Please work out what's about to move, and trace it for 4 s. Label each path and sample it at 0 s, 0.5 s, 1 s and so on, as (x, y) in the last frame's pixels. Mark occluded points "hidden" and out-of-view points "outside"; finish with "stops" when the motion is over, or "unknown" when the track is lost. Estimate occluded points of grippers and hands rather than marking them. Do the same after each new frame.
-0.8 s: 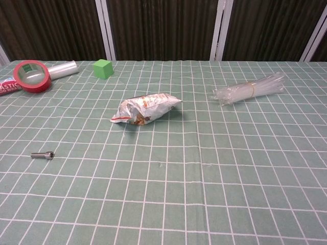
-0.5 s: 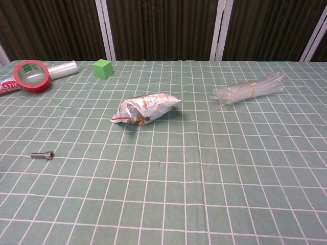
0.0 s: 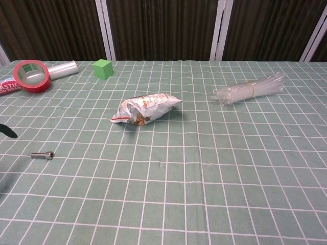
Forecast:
silver metal bolt: (43, 155) (43, 155) (43, 155) (44, 155) (44, 155) (44, 153) (48, 150) (52, 149) (53, 149)
robot's left hand: outside outside (8, 142) (16, 142) (19, 141) (17, 137) (23, 132) (29, 131) (23, 108)

